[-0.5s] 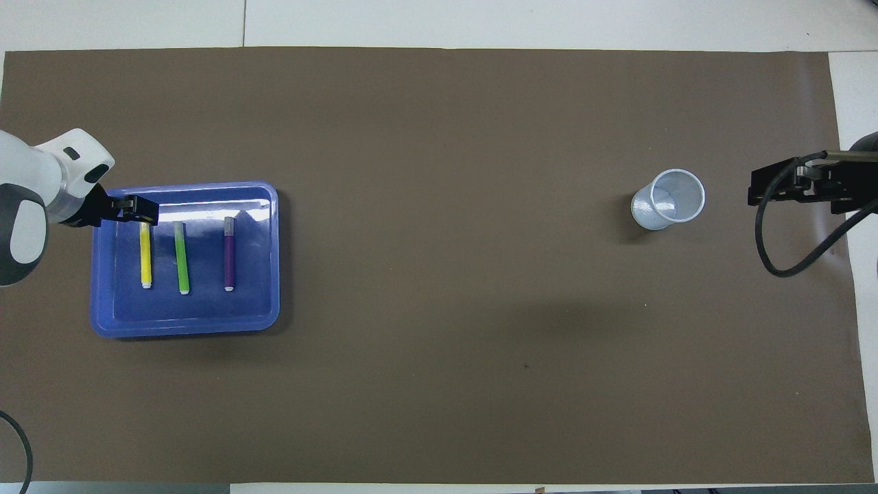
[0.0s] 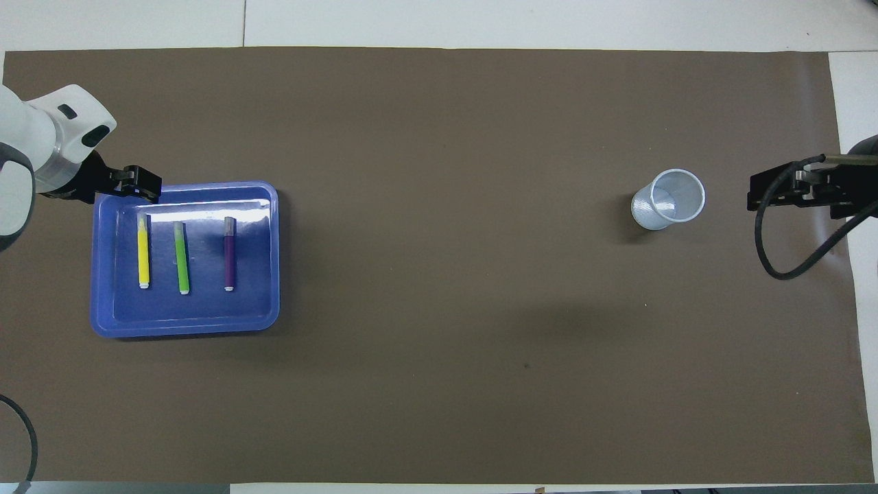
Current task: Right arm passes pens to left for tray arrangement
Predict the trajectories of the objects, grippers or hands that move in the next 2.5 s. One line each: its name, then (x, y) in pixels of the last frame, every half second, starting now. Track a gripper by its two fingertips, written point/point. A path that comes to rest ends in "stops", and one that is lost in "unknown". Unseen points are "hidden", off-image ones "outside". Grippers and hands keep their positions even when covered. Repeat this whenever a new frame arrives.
robot's left gripper: (142, 197)/(78, 198) (109, 210)/(27, 213) (109, 229)/(31, 235) (108, 231)/(29, 236) (105, 231)/(25, 234) (106, 223)/(27, 226)

